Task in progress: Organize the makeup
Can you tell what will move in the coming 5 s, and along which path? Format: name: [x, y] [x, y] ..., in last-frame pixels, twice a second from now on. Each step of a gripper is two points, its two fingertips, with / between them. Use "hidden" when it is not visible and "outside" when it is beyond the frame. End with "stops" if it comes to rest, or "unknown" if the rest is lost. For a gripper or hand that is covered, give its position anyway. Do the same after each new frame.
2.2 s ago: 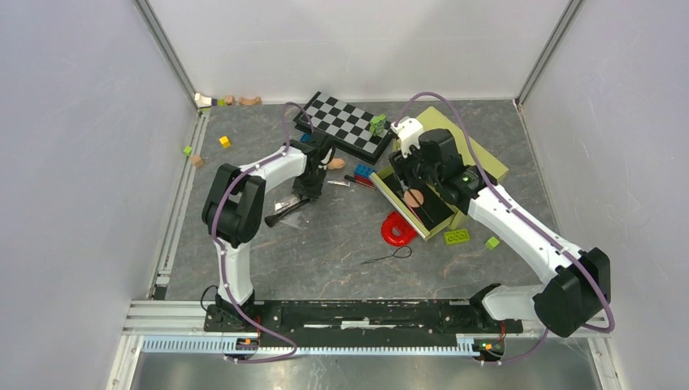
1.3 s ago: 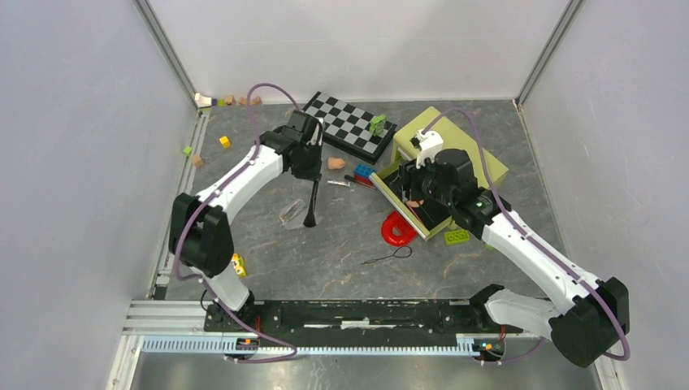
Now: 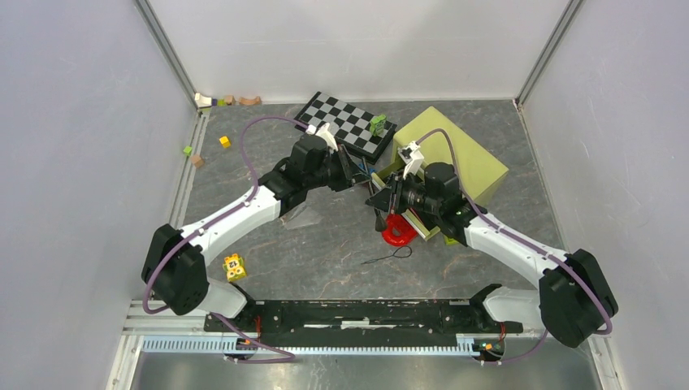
black makeup brush: [372, 197] [385, 173] hidden hidden hidden hidden hidden [408, 194] stops
robot's left gripper: [369, 178]/[370, 178] [315, 162]/[337, 156] [276, 176]/[304, 173] [270, 184]/[299, 182] [269, 183]/[298, 181] [269, 184]/[298, 181] [278, 188]/[303, 187] [303, 182]/[323, 179] [318, 180]/[335, 167] [324, 185]/[335, 174] [332, 183]/[337, 179]
robot's right gripper: [366, 202]/[368, 201] [381, 178]/[383, 177] [415, 192]/[418, 190] [413, 196]/[416, 194] [411, 202]/[416, 197] [410, 202]/[418, 195] [406, 177]/[416, 169] [408, 179]/[419, 172] [413, 187]/[423, 180] [416, 191]/[427, 184] [419, 192]/[430, 185]

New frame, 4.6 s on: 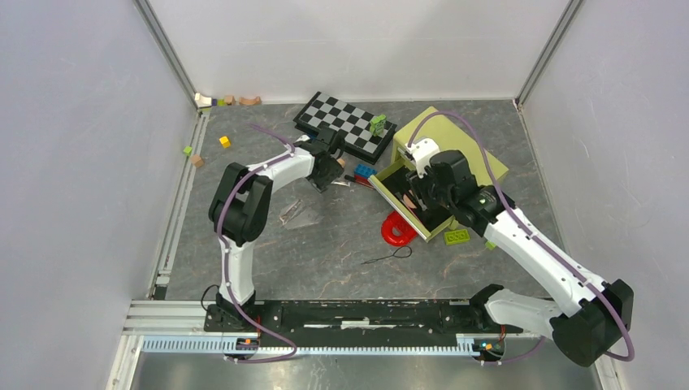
peach makeup sponge: [336, 164] [336, 164] [336, 164] [336, 164] [336, 164] [336, 164] [336, 164] [336, 164] [336, 166] [335, 171] [346, 181]
small white tube: [338, 183] [337, 191] [336, 199] [339, 204] [345, 212] [331, 231] stops
robot's left gripper: [326, 187]/[337, 176] [333, 183]/[336, 180] [332, 186]/[335, 184] [337, 201]/[340, 200] [348, 205]/[352, 204] [323, 226]/[330, 224] [315, 190]/[330, 184] [322, 157]/[337, 152] [324, 162]/[337, 158] [331, 163]/[337, 162] [334, 178]/[340, 176]
robot's right gripper: [417, 192]/[428, 185] [419, 192]/[430, 186] [420, 192]/[431, 185] [413, 193]/[424, 186] [405, 194]/[417, 186] [405, 194]/[418, 186] [405, 194]/[419, 186] [406, 194]/[419, 186] [406, 195]/[420, 187] [409, 196]/[423, 188] [392, 201]/[409, 188]

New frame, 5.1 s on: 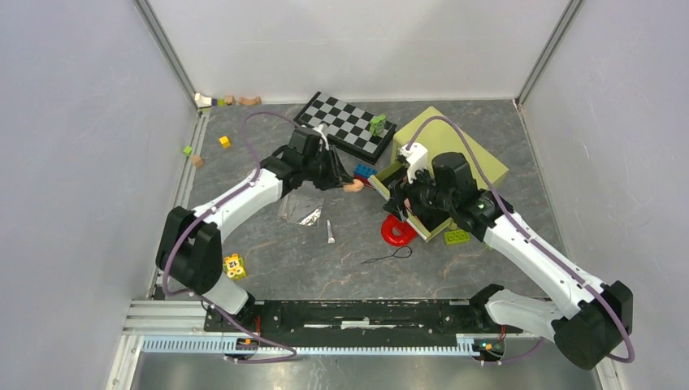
peach makeup sponge: [353, 185] [371, 200] [376, 204] [380, 202] [393, 188] hidden hidden hidden [438, 206] stops
robot's left gripper: [347, 184]/[352, 182] [371, 200]/[377, 199] [375, 201]/[381, 200] [374, 203]/[384, 201] [346, 184]/[369, 176] [308, 197]/[334, 190] [308, 205]/[333, 198] [325, 212]/[350, 209] [352, 231]/[375, 241] [365, 250]/[381, 266] [372, 254]/[379, 262]
robot's right gripper: [384, 206]/[399, 191] [377, 216]/[390, 199] [378, 217]/[387, 205] [381, 211]/[383, 208] [395, 195]/[398, 193] [414, 193]/[418, 191] [417, 206]/[423, 203] [414, 209]/[429, 202] [416, 193]/[435, 186] [424, 191]/[444, 185] [424, 192]/[444, 185]

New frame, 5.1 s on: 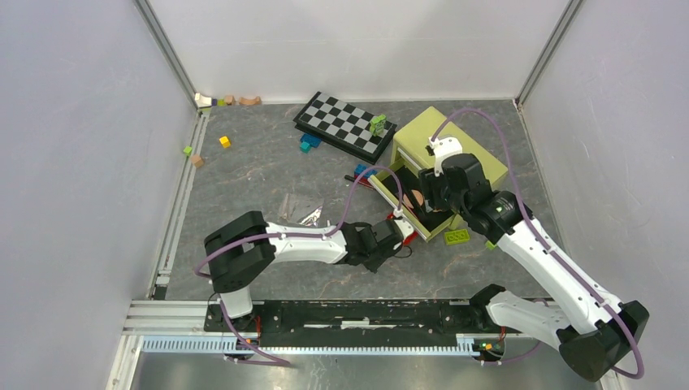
black wire loop tool: [389, 255] [380, 256] [367, 257] [365, 259] [365, 260] [365, 260] [364, 259] [362, 259] [355, 262] [347, 264] [347, 264]
robot's left gripper: [374, 257]/[378, 262] [364, 263]/[364, 263] [353, 264]/[353, 264] [348, 254]/[366, 272] [358, 242]/[379, 258] [366, 239]/[385, 254] [375, 241]/[386, 251] [378, 244]/[382, 247] [368, 250]/[372, 253] [364, 245]/[369, 250] [341, 231]/[363, 240]
robot's right gripper: [425, 193]/[444, 186] [424, 195]/[444, 188] [422, 194]/[442, 187] [420, 196]/[440, 189] [421, 196]/[441, 189] [428, 194]/[449, 187] [435, 185]/[458, 179] stops

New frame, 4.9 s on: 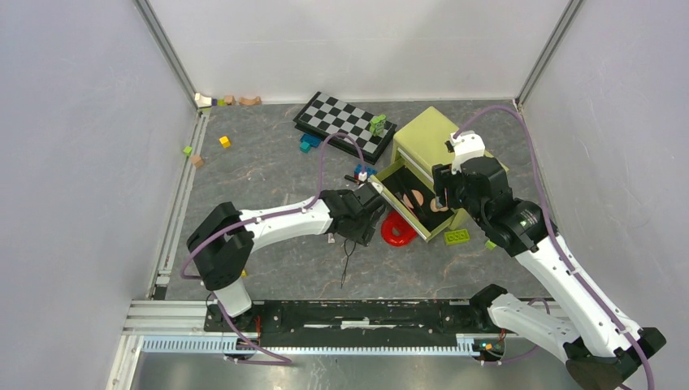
black wire loop tool: [347, 264] [347, 263] [347, 263] [348, 260] [351, 255] [356, 247] [360, 241] [360, 241] [360, 240] [358, 237] [356, 232]
robot's left gripper: [344, 229]/[364, 239] [339, 236]/[360, 242] [345, 242]/[357, 245] [350, 244]/[357, 245] [352, 239]/[354, 239] [361, 231]/[362, 231] [366, 228]/[367, 228] [339, 228]/[344, 227] [328, 248]/[344, 251] [330, 245]/[345, 250] [320, 231]/[338, 233]
robot's right gripper: [435, 186]/[458, 179] [434, 186]/[457, 180] [435, 187]/[459, 181] [436, 187]/[459, 181] [434, 191]/[457, 185] [404, 235]/[420, 236] [392, 228]/[408, 229] [399, 218]/[416, 218] stops

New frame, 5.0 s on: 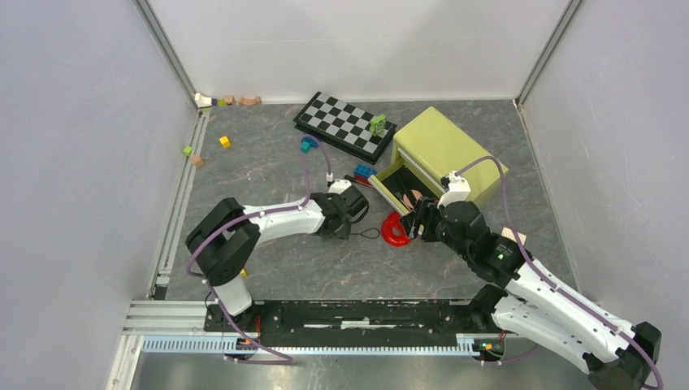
black wire loop tool: [356, 233] [356, 223] [355, 214] [355, 214] [355, 214] [352, 220] [348, 227] [348, 229] [349, 231] hidden hidden
robot's left gripper: [321, 232]/[338, 234] [322, 213]/[340, 214] [286, 237]/[306, 238] [274, 229]/[304, 225] [270, 229]/[301, 225] [272, 229]/[303, 224] [275, 230]/[305, 225] [282, 239]/[311, 234] [293, 237]/[321, 235] [325, 237]/[353, 244] [331, 240]/[353, 245]
robot's right gripper: [400, 219]/[420, 218] [397, 219]/[417, 216] [374, 216]/[377, 215] [360, 201]/[360, 201] [379, 202]/[379, 202] [377, 212]/[377, 212] [364, 227]/[364, 227] [351, 253]/[351, 253] [361, 238]/[361, 238] [395, 212]/[396, 211] [405, 209]/[408, 208]

